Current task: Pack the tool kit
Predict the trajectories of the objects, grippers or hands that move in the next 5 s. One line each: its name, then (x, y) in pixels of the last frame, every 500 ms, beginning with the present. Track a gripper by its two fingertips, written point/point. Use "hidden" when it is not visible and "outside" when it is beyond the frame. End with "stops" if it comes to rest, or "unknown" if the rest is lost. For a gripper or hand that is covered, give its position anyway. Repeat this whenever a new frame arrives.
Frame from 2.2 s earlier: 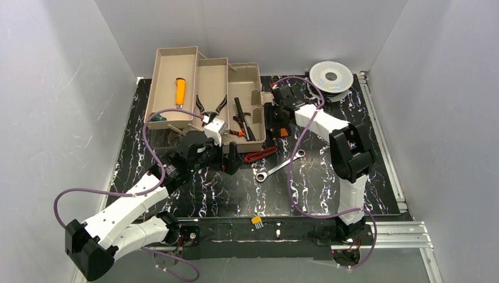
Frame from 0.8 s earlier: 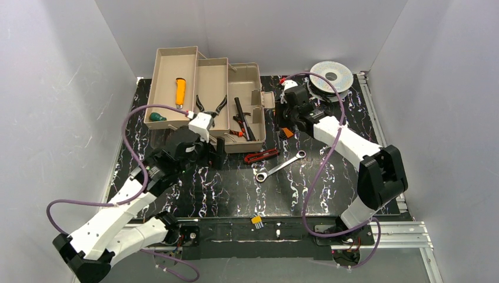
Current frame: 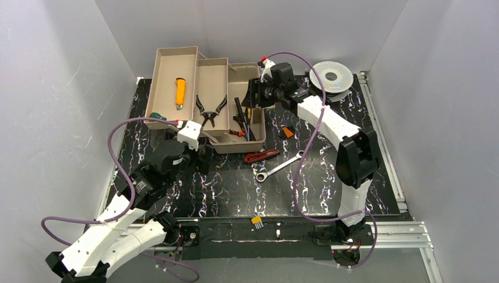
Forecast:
robot's left gripper: (189, 144)/(213, 155) (202, 148)/(223, 161) (213, 153)/(232, 166) (231, 159)/(249, 170) (246, 170)/(262, 184) (257, 175)/(268, 187) (263, 172)/(270, 180) (262, 177)/(265, 181) (262, 176)/(265, 179) (264, 178)/(264, 178) (251, 176)/(263, 188)
robot's right gripper: (242, 103)/(255, 101) (266, 118)/(281, 116) (282, 150)/(299, 150) (280, 163)/(297, 161) (297, 158)/(314, 160) (315, 153)/(329, 159) (311, 157)/(324, 163) (304, 157)/(317, 164) (287, 162)/(299, 175) (275, 156)/(282, 168) (282, 158)/(290, 171)

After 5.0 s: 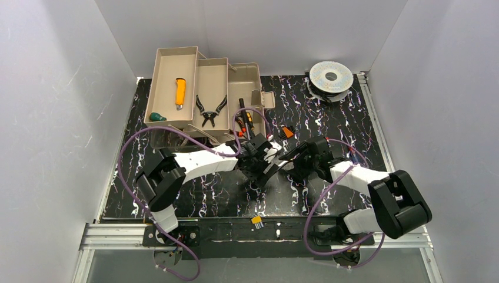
silver ring wrench: (274, 171) (274, 171) (274, 171) (274, 171) hidden (281, 127) (266, 114) (246, 104) (241, 119) stops
robot's left gripper: (253, 175)/(264, 186) (252, 183)/(260, 193) (257, 184)/(261, 188) (259, 181)/(263, 186) (264, 182)/(269, 187) (237, 148)/(257, 162) (214, 146)/(236, 158) (212, 148)/(234, 161) (219, 152)/(240, 166) (231, 161)/(251, 173) (231, 169)/(248, 183)
robot's right gripper: (281, 158)/(288, 171) (284, 160)/(292, 172) (282, 160)/(290, 173) (272, 160)/(278, 173) (276, 170)/(277, 171) (282, 140)/(282, 140) (248, 100)/(248, 100) (234, 103)/(247, 106) (260, 111)/(274, 112) (300, 133)/(314, 137) (294, 125)/(306, 129)

